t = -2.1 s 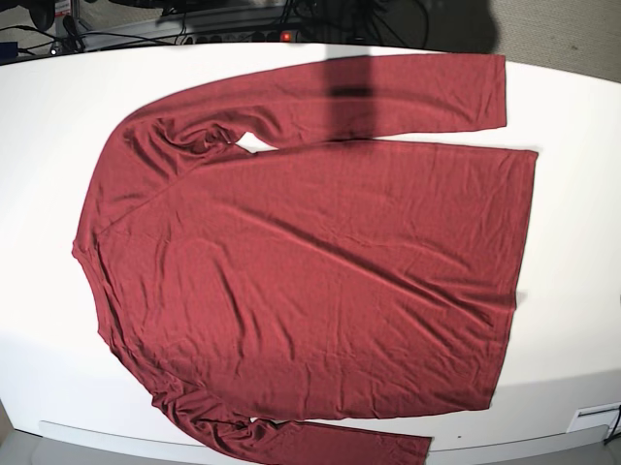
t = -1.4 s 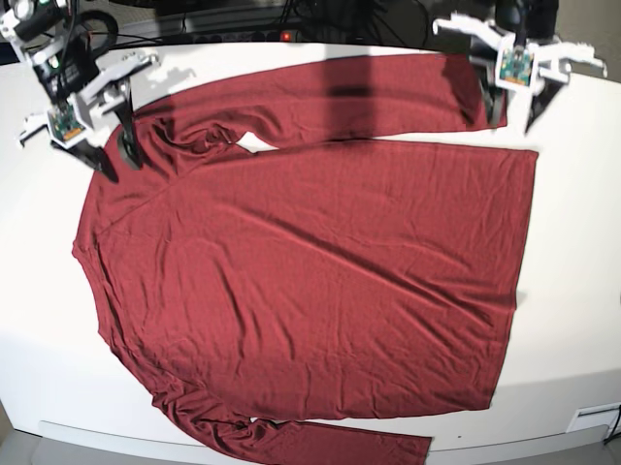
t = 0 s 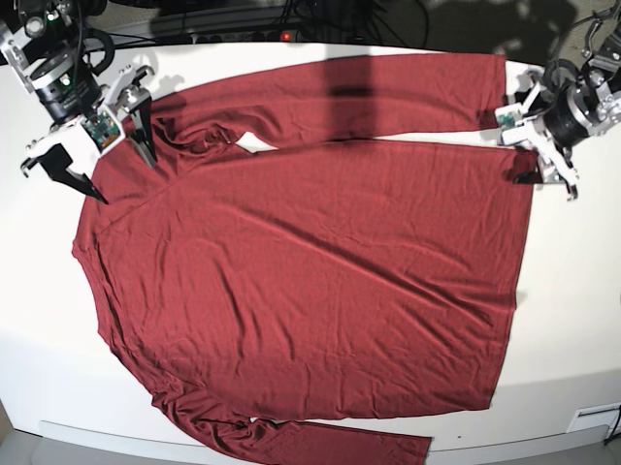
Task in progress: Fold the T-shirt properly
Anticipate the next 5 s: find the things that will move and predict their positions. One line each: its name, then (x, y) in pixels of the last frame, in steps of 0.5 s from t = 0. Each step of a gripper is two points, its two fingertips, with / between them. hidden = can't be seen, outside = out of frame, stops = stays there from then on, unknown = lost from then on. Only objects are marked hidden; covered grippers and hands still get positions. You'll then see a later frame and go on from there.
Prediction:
robot's left gripper: (513, 178)/(505, 143) (529, 166)/(525, 135) (513, 164)/(506, 133) (518, 151)/(514, 133) (509, 139)/(508, 134) stops
robot's right gripper: (157, 150)/(118, 188) (156, 158)/(117, 196) (156, 158)/(117, 196) (165, 163)/(122, 200) (165, 182)/(123, 215) (173, 189)/(133, 206) (243, 159)/(209, 185) (243, 155)/(209, 180) (238, 153)/(216, 168) (228, 161)/(221, 165) (225, 163)/(222, 165)

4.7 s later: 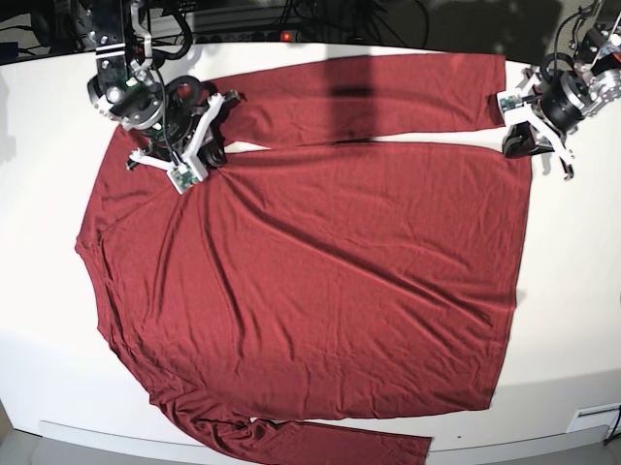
red long-sleeved T-shirt: (307, 255) (306, 256) (305, 258) (302, 265) (301, 270) (303, 275) (304, 279) (305, 281) stops
robot's left gripper: (506, 135)/(506, 135) (503, 143)/(503, 142) (510, 160)/(510, 160) (516, 211)/(515, 211) (501, 233)/(500, 232) (485, 274)/(484, 274) (484, 291)/(483, 290) (484, 291)/(483, 291) (486, 287)/(485, 286) (483, 279)/(483, 278) (487, 276)/(487, 275)
robot's right gripper: (225, 163)/(223, 165) (224, 168)/(222, 169) (204, 191)/(202, 192) (199, 225)/(196, 226) (204, 246)/(202, 247) (209, 280)/(206, 280) (217, 300)/(215, 300) (229, 308)/(226, 308) (247, 302)/(245, 303) (241, 321)/(239, 321) (243, 317)/(228, 324)

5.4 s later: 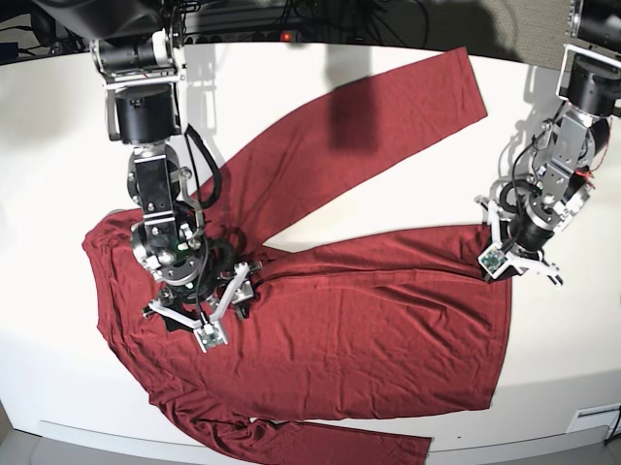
red long-sleeved T-shirt: (307, 284) (307, 284) (307, 284) (307, 287) (308, 291) (309, 294) (310, 294) stops
robot's left gripper: (487, 276)/(486, 276) (503, 306)/(494, 298) (521, 310)/(507, 301) (515, 252)/(500, 238) (472, 89)/(458, 74) (472, 121)/(459, 108) (497, 140)/(484, 125) (489, 103)/(472, 81) (496, 98)/(482, 77) (487, 81)/(486, 80) (487, 81)/(486, 81)
robot's right gripper: (253, 320)/(219, 336) (255, 325)/(221, 341) (256, 297)/(226, 317) (190, 254)/(162, 286) (173, 217)/(148, 252) (182, 216)/(156, 251) (175, 214)/(150, 249) (176, 213)/(150, 248) (176, 214)/(151, 248) (203, 209)/(176, 241) (212, 199)/(185, 225)

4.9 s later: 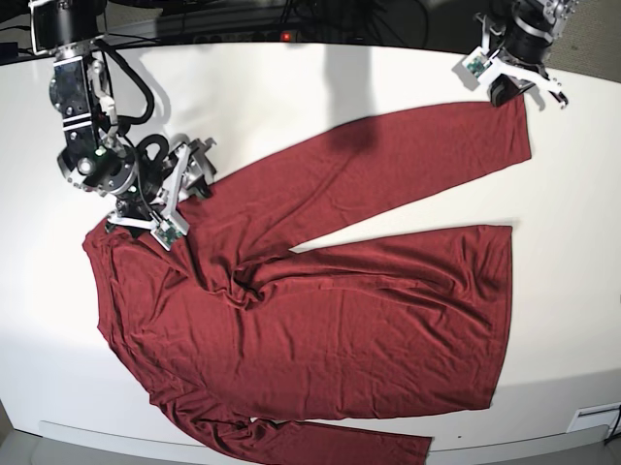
red long-sleeved T-shirt: (313, 297) (315, 298) (313, 299) (309, 309) (304, 325) (309, 338) stops
robot's left gripper: (487, 81)/(486, 81) (490, 81)/(489, 81) (491, 91)/(491, 90) (494, 158)/(494, 157) (506, 219)/(506, 219) (503, 291)/(502, 290) (511, 286)/(511, 286) (524, 288)/(524, 288) (521, 296)/(520, 296) (525, 292)/(525, 292) (491, 301)/(491, 301)
robot's right gripper: (214, 198)/(188, 226) (228, 205)/(203, 224) (198, 205)/(196, 206) (201, 220)/(199, 221) (190, 247)/(189, 249) (147, 299)/(145, 300) (153, 333)/(152, 333) (184, 350)/(183, 351) stops

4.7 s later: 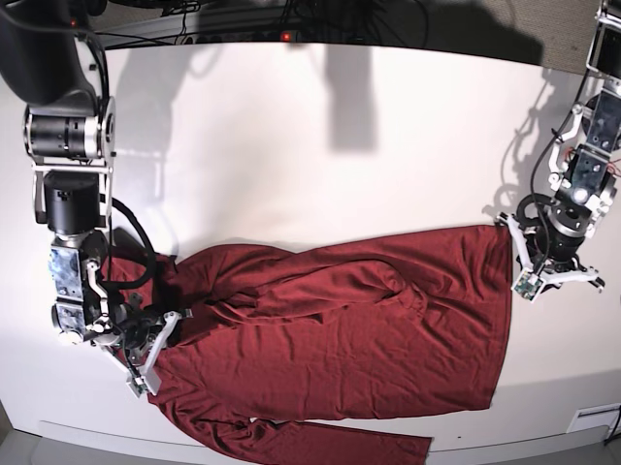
robot's left gripper: (522, 291)/(522, 291) (491, 324)/(490, 324) (434, 317)/(419, 306) (420, 309)/(406, 302) (423, 321)/(409, 315) (429, 319)/(414, 314) (411, 315)/(410, 315) (427, 337)/(426, 337) (499, 311)/(498, 311) (505, 306)/(487, 301) (523, 322)/(500, 317)
robot's right gripper: (181, 346)/(179, 346) (184, 359)/(160, 370) (187, 357)/(160, 365) (215, 318)/(189, 331) (231, 259)/(205, 277) (263, 253)/(237, 271) (267, 252)/(241, 270) (266, 252)/(240, 270) (267, 253)/(240, 270) (268, 257)/(241, 275) (247, 294)/(217, 308)

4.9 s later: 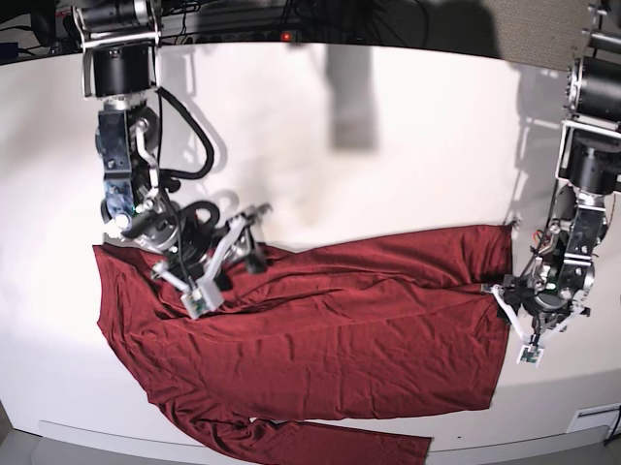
red long-sleeved T-shirt: (309, 339) (309, 340) (308, 340) (306, 340) (305, 339) (304, 339) (305, 337) (312, 331) (315, 319) (312, 306) (308, 293)
robot's left gripper: (526, 321)/(504, 314) (478, 305)/(454, 300) (455, 280)/(431, 272) (466, 278)/(443, 269) (478, 289)/(453, 283) (468, 266)/(444, 262) (476, 255)/(453, 249) (502, 231)/(479, 224) (500, 227)/(476, 221) (500, 226)/(476, 220) (500, 204)/(477, 197)
robot's right gripper: (268, 274)/(241, 290) (208, 289)/(178, 297) (167, 262)/(140, 267) (101, 250)/(75, 254) (162, 301)/(135, 306) (191, 280)/(163, 285) (187, 246)/(161, 253) (157, 215)/(132, 224) (194, 285)/(166, 295) (222, 261)/(197, 271) (198, 195)/(174, 210)

